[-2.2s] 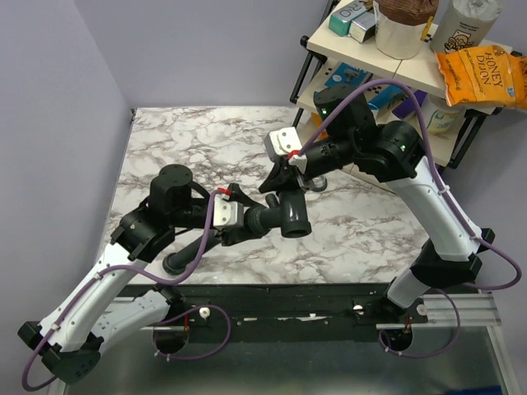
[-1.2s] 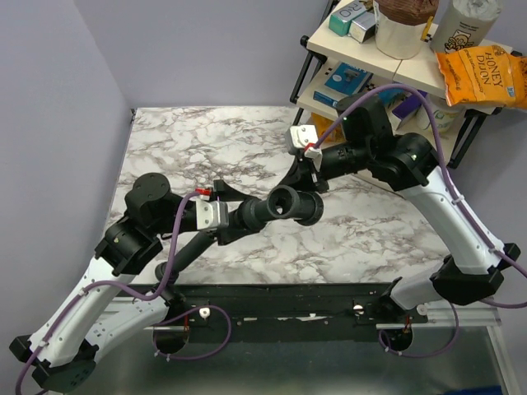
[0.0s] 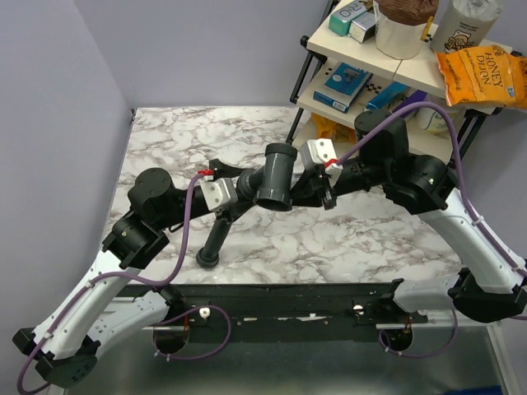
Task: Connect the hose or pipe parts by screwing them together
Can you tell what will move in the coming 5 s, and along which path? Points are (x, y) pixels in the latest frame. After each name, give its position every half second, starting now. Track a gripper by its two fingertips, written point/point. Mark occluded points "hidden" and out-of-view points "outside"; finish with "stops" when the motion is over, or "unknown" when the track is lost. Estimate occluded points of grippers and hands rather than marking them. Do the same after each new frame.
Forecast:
grey corrugated hose with tee fitting: (247, 197) (249, 194) (241, 204) (239, 217) (241, 224) (240, 219) (242, 212) (240, 212) (236, 219) (237, 230) (238, 229)
robot's left gripper: (253, 172)/(263, 198) (252, 170)/(262, 197) (253, 175)/(262, 200) (257, 194)/(262, 220) (259, 202)/(261, 229) (258, 189)/(265, 214) (259, 183)/(267, 207) (259, 185)/(266, 210) (258, 194)/(263, 219) (259, 212)/(259, 239) (259, 211)/(260, 238)
robot's right gripper: (278, 204)/(278, 204) (264, 215)/(264, 215) (248, 198)/(248, 198) (249, 175)/(249, 175) (261, 149)/(261, 149) (304, 196)/(304, 196) (284, 209)/(284, 209) (273, 199)/(273, 199) (263, 188)/(263, 188) (264, 169)/(264, 169) (282, 177)/(282, 177)

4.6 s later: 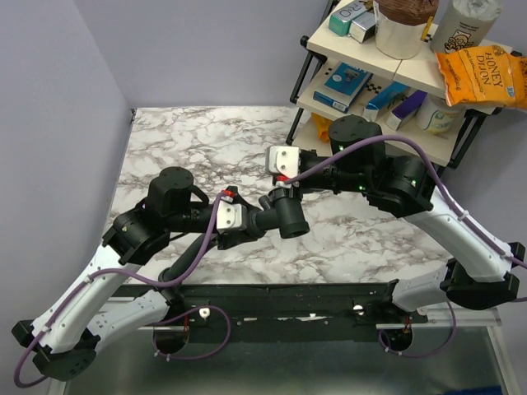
grey corrugated hose with tee fitting: (237, 230) (238, 229) (239, 228) (238, 227) (234, 223) (232, 220) (232, 221) (234, 222) (237, 220) (233, 226) (221, 245)
robot's left gripper: (259, 212)/(259, 239) (260, 211)/(260, 238) (261, 210)/(262, 237) (261, 210)/(261, 237) (259, 210)/(260, 236) (260, 212)/(260, 239) (260, 211)/(260, 239) (262, 210)/(263, 238) (262, 203)/(265, 229) (261, 199)/(265, 225) (252, 163)/(252, 163)
robot's right gripper: (267, 171)/(267, 171) (282, 174)/(282, 174) (271, 183)/(271, 183) (273, 185)/(273, 185) (281, 198)/(281, 198) (283, 191)/(283, 191) (287, 195)/(287, 195) (292, 194)/(292, 194) (298, 199)/(298, 199) (301, 204)/(301, 204) (300, 224)/(300, 224)

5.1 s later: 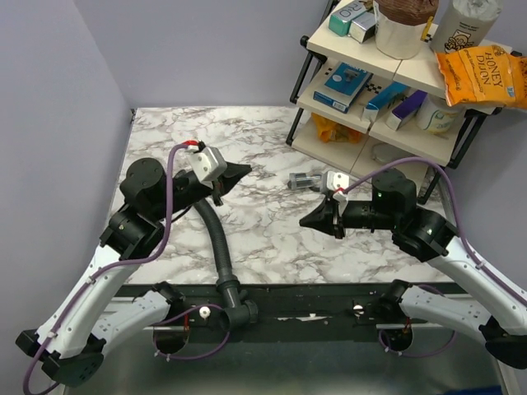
grey corrugated hose with tee fitting: (219, 249) (219, 249) (219, 249) (219, 249) (219, 249) (229, 236) (229, 221) (225, 222) stops
robot's left gripper: (253, 168)/(253, 168) (245, 226)/(241, 233) (236, 253)/(228, 258) (231, 260)/(214, 267) (232, 263)/(213, 273) (240, 261)/(227, 272) (257, 201)/(254, 214) (249, 219)/(246, 233) (258, 223)/(251, 246) (266, 224)/(261, 246) (266, 228)/(262, 245)
robot's right gripper: (300, 221)/(300, 220) (304, 226)/(309, 211) (310, 231)/(315, 212) (310, 234)/(315, 214) (308, 233)/(313, 215) (311, 229)/(315, 212) (312, 226)/(317, 209) (313, 224)/(321, 209) (317, 222)/(327, 207) (321, 219)/(331, 205) (322, 218)/(332, 205)

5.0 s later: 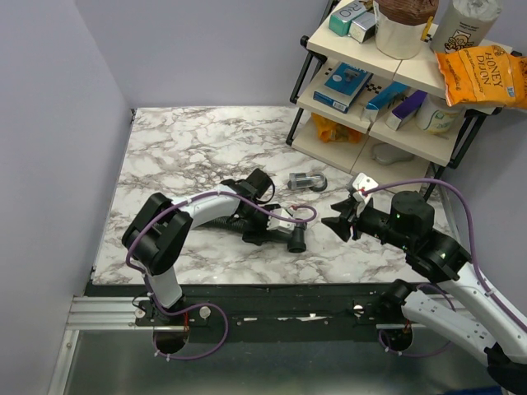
grey corrugated hose with tee fitting: (226, 225) (227, 225) (246, 193) (245, 208) (250, 191) (251, 187) (249, 187) (251, 189) (249, 206) (248, 213) (245, 216)
robot's left gripper: (266, 228)/(262, 245) (267, 225)/(264, 243) (275, 174)/(271, 200) (270, 194)/(266, 221) (267, 174)/(269, 203) (266, 169)/(270, 197) (267, 169)/(271, 196) (269, 174)/(272, 200) (271, 200)/(267, 226) (274, 209)/(267, 234) (270, 204)/(264, 229)
robot's right gripper: (322, 218)/(332, 205) (325, 213)/(333, 203) (333, 171)/(340, 162) (329, 152)/(332, 145) (310, 169)/(310, 169) (305, 188)/(305, 188) (300, 192)/(300, 192) (314, 212)/(321, 178) (316, 225)/(316, 182) (300, 239)/(291, 201) (288, 228)/(285, 201)

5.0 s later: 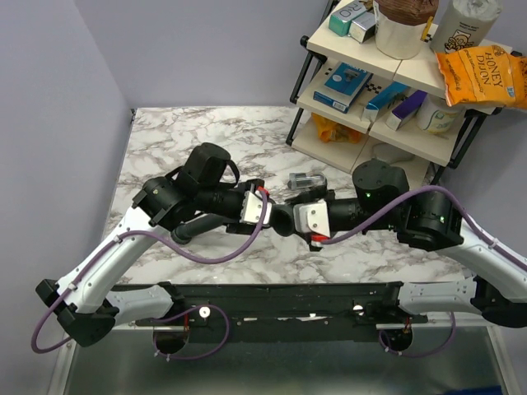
grey corrugated hose with tee fitting: (245, 216) (236, 192) (240, 193) (248, 207) (252, 214) (254, 216) (252, 211) (246, 204) (241, 197) (233, 203) (241, 208)
robot's left gripper: (269, 203)/(264, 229) (254, 172)/(258, 198) (255, 169)/(260, 192) (265, 187)/(265, 212) (279, 198)/(271, 221) (291, 203)/(280, 223) (282, 207)/(271, 228) (266, 189)/(263, 210) (257, 170)/(260, 188) (252, 156)/(252, 156) (249, 174)/(254, 210)
robot's right gripper: (288, 228)/(285, 201) (274, 193)/(286, 174) (282, 168)/(306, 165) (330, 212)/(344, 170) (333, 226)/(335, 190) (322, 237)/(317, 204) (310, 237)/(302, 209) (289, 213)/(293, 186) (278, 179)/(290, 162) (277, 192)/(292, 189) (296, 189)/(309, 178)

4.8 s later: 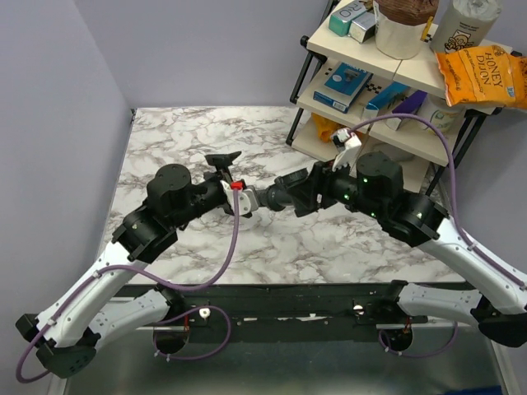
grey corrugated hose with tee fitting: (237, 201) (246, 219) (249, 227) (247, 227) (247, 224) (245, 217) (240, 209) (237, 208) (238, 213) (239, 219) (239, 219)
robot's left gripper: (244, 155)/(255, 187) (266, 198)/(261, 231) (274, 205)/(267, 236) (274, 216)/(266, 246) (278, 214)/(273, 235) (276, 210)/(273, 229) (266, 198)/(266, 218) (248, 191)/(252, 210) (265, 202)/(265, 202) (277, 210)/(276, 236) (280, 203)/(283, 223)
robot's right gripper: (290, 187)/(304, 182) (291, 213)/(298, 194) (291, 221)/(295, 198) (289, 220)/(292, 197) (288, 217)/(291, 193) (293, 213)/(300, 193) (285, 193)/(296, 182) (274, 195)/(288, 193) (305, 183)/(328, 164) (321, 201)/(346, 181) (333, 207)/(359, 185)

